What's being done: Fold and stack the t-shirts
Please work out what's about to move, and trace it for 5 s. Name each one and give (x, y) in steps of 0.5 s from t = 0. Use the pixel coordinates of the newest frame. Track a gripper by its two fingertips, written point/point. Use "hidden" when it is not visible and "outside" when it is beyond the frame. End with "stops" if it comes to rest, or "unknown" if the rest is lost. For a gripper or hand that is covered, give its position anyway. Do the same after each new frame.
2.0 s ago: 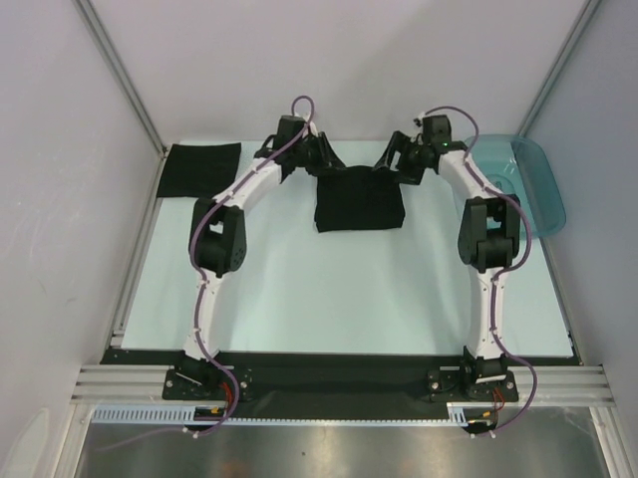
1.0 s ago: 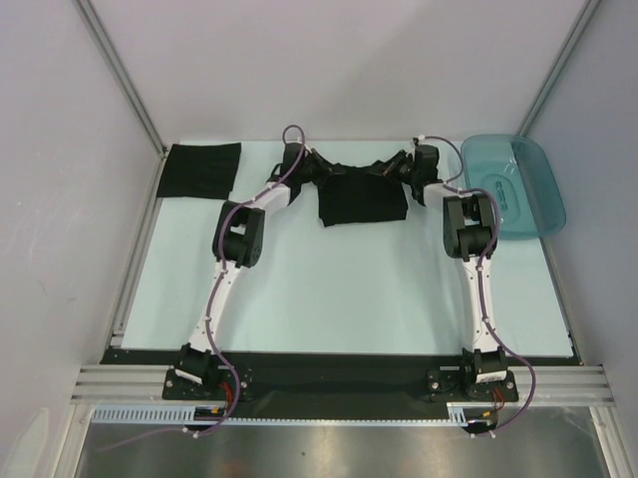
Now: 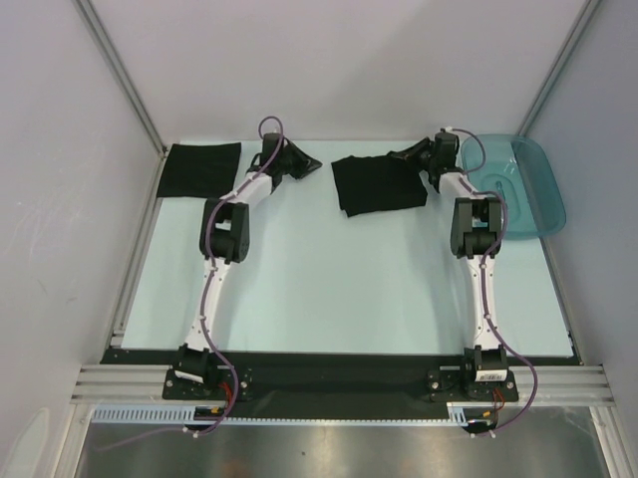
robot's left gripper: (321, 165)/(321, 165) (365, 173)/(365, 173) (365, 200)/(365, 200) (373, 210)/(373, 210) (354, 217)/(354, 217) (360, 220)/(360, 220) (357, 225)/(357, 225) (325, 245)/(327, 244) (286, 255)/(295, 248) (276, 270)/(284, 261) (268, 279)/(280, 264)
robot's right gripper: (394, 156)/(394, 157) (397, 156)/(397, 156) (401, 195)/(401, 195) (378, 186)/(378, 186) (393, 207)/(393, 207) (409, 175)/(409, 175) (411, 204)/(411, 204) (393, 205)/(411, 211) (366, 247)/(386, 223) (371, 242)/(377, 213) (354, 218)/(355, 213)

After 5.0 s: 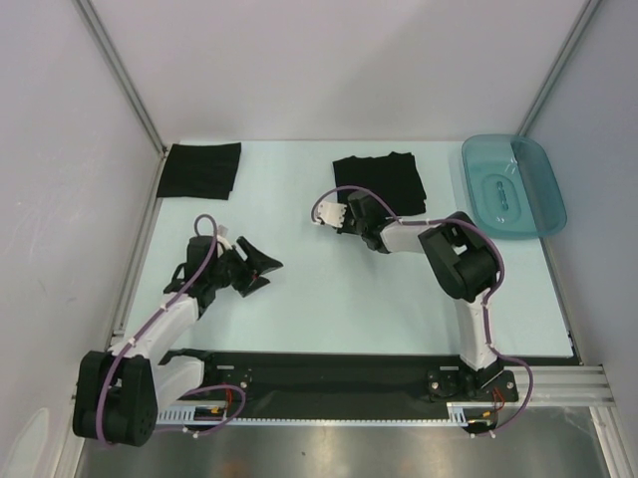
folded black t-shirt: (379, 184) (373, 197) (362, 211) (358, 216) (332, 200) (289, 182) (261, 174) (237, 165) (221, 162) (209, 163) (206, 165)
robot's left gripper: (268, 279)/(280, 264) (285, 261)/(296, 238) (319, 244)/(326, 218) (330, 230)/(336, 209) (314, 198)/(314, 198) (263, 168)/(263, 168) (238, 148)/(238, 148) (219, 135)/(219, 135) (204, 130)/(204, 130) (192, 139)/(192, 139) (181, 153)/(181, 153)
robot's right gripper: (354, 218)/(355, 213) (351, 225)/(351, 225) (339, 237)/(339, 237) (334, 240)/(334, 240) (344, 247)/(367, 228) (366, 272)/(392, 254) (368, 275)/(394, 260) (366, 271)/(392, 257) (365, 272)/(390, 258) (363, 272)/(389, 260) (356, 266)/(382, 255)

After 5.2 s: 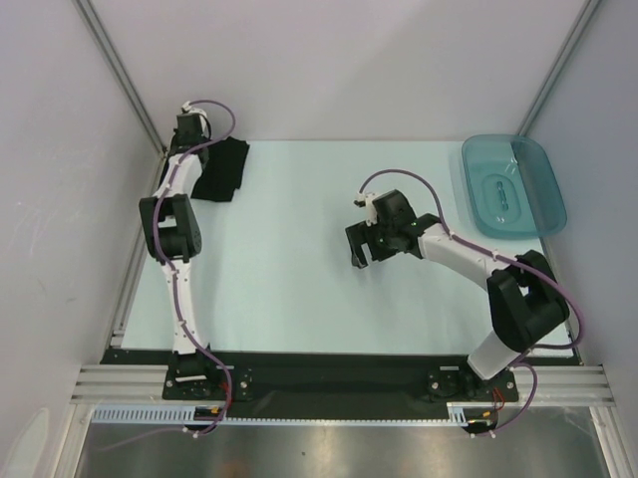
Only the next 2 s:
robot's left gripper: (179, 158)/(179, 158) (166, 160)/(174, 161) (149, 150)/(165, 148) (239, 160)/(264, 155) (255, 250)/(280, 242)
robot's right gripper: (354, 262)/(379, 252) (349, 258)/(375, 249) (356, 245)/(383, 241) (367, 237)/(396, 238) (387, 271)/(413, 272)

